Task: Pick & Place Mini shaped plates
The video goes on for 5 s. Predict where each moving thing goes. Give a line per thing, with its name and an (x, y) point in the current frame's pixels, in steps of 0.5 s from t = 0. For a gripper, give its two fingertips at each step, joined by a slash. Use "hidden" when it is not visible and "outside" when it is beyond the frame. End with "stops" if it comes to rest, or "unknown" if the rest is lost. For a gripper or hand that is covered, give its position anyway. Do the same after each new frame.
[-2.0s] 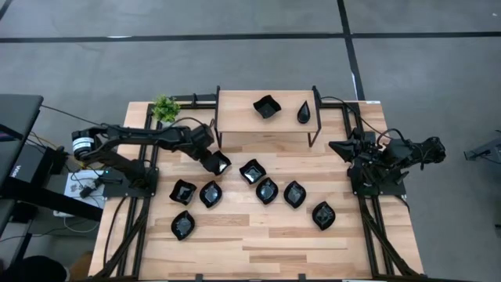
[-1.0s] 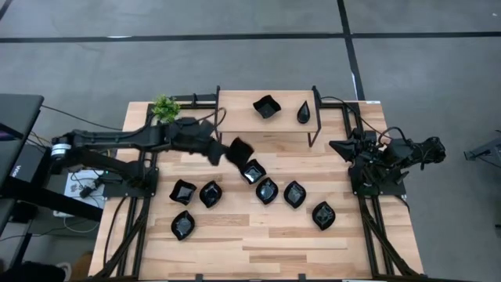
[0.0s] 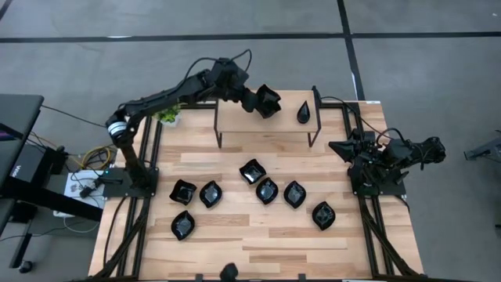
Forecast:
black square dish: (267, 98) (265, 97) (266, 100) (267, 101) (267, 101) (267, 105) stops
robot's left gripper: (257, 96)/(257, 96) (256, 94)/(256, 94) (260, 98)/(260, 98) (259, 97)/(259, 97) (259, 97)/(259, 97) (259, 98)/(259, 98) (257, 95)/(259, 97) (243, 142)/(244, 145) (215, 175)/(218, 176) (190, 185)/(192, 185) (176, 183)/(178, 183)

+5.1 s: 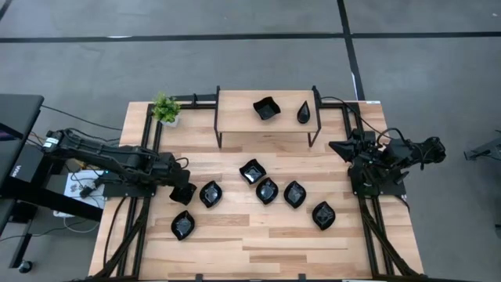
black square dish: (183, 192) (183, 192) (183, 192) (183, 192) (182, 191) (184, 193) (211, 175) (229, 160) (234, 147) (239, 137) (239, 137)
robot's left gripper: (176, 183)/(178, 183) (174, 185)/(177, 185) (171, 185)/(178, 186) (173, 187)/(178, 188) (174, 188)/(174, 188) (177, 189)/(177, 189) (197, 174)/(197, 174) (234, 150)/(234, 150) (238, 133)/(238, 133) (230, 128)/(231, 128) (231, 128)/(231, 128)
robot's right gripper: (329, 143)/(329, 143) (329, 143)/(329, 143) (329, 143)/(329, 143) (329, 143)/(329, 143) (329, 143)/(329, 143) (329, 143)/(329, 143) (328, 152)/(328, 152) (296, 160)/(296, 159) (266, 153)/(267, 152) (255, 146)/(258, 143) (251, 142)/(256, 137)

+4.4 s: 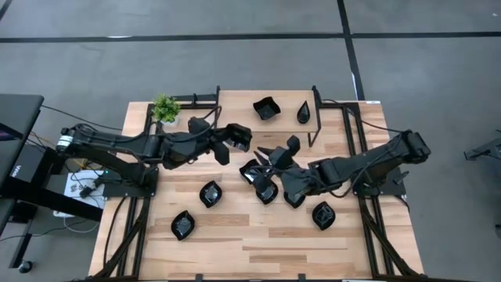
black square dish: (239, 137) (239, 137) (239, 137) (238, 136) (236, 134) (235, 134) (235, 136) (234, 137) (234, 137) (241, 131) (254, 113)
robot's left gripper: (231, 128)/(231, 128) (231, 128)/(231, 128) (231, 128)/(231, 128) (231, 127)/(231, 127) (231, 126)/(231, 126) (232, 126)/(232, 127) (232, 127)/(233, 128) (233, 127)/(238, 132) (220, 116)/(228, 126) (217, 119)/(224, 129) (206, 126)/(212, 137)
robot's right gripper: (256, 148)/(259, 145) (252, 142)/(256, 138) (248, 139)/(255, 133) (250, 136)/(253, 134) (250, 135)/(250, 134) (246, 136)/(246, 136) (247, 134)/(247, 134) (248, 134)/(248, 134) (250, 131)/(250, 131) (252, 128)/(252, 128) (269, 105)/(269, 105)

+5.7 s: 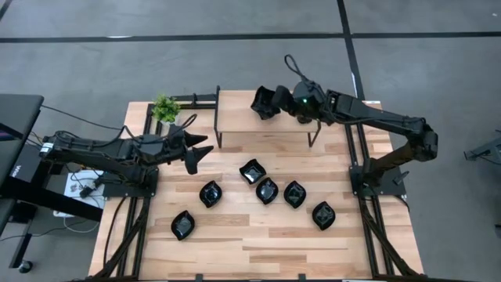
robot's left gripper: (209, 137)/(214, 147) (207, 134)/(213, 147) (194, 139)/(196, 154) (191, 140)/(193, 155) stops
robot's right gripper: (278, 100)/(278, 100) (272, 99)/(272, 99) (272, 104)/(272, 104) (278, 109)/(278, 109) (278, 108)/(278, 108) (276, 110)/(276, 110) (275, 109)/(275, 111) (274, 107)/(275, 110) (273, 111)/(275, 113) (281, 158)/(282, 158) (258, 172)/(259, 171)

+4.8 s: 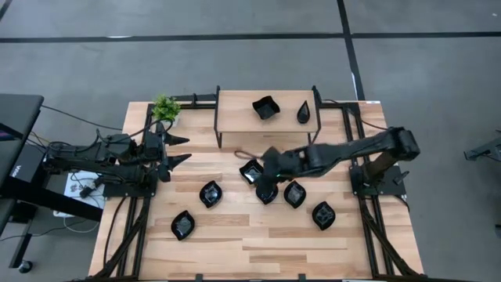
robot's left gripper: (191, 141)/(193, 155) (184, 147)/(183, 161) (182, 153)/(179, 167) stops
robot's right gripper: (262, 175)/(263, 174) (258, 166)/(260, 165) (257, 174)/(260, 171) (260, 176)/(266, 171) (259, 176)/(264, 171) (259, 174)/(263, 171) (260, 174)/(262, 172) (261, 172)/(262, 172) (259, 172)/(259, 172) (256, 167)/(256, 167) (253, 170)/(253, 170)

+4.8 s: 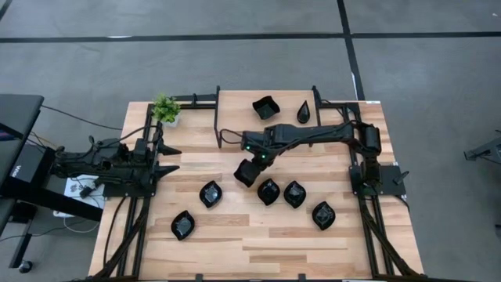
black square dish: (247, 173) (249, 162) (250, 150) (253, 133) (261, 106) (267, 100) (268, 100) (268, 101) stops
robot's right gripper: (256, 169)/(256, 169) (254, 164)/(254, 164) (264, 149)/(264, 149) (267, 137)/(267, 137) (274, 107)/(274, 107) (281, 101)/(281, 101) (283, 98)/(283, 98) (278, 102)/(278, 102) stops

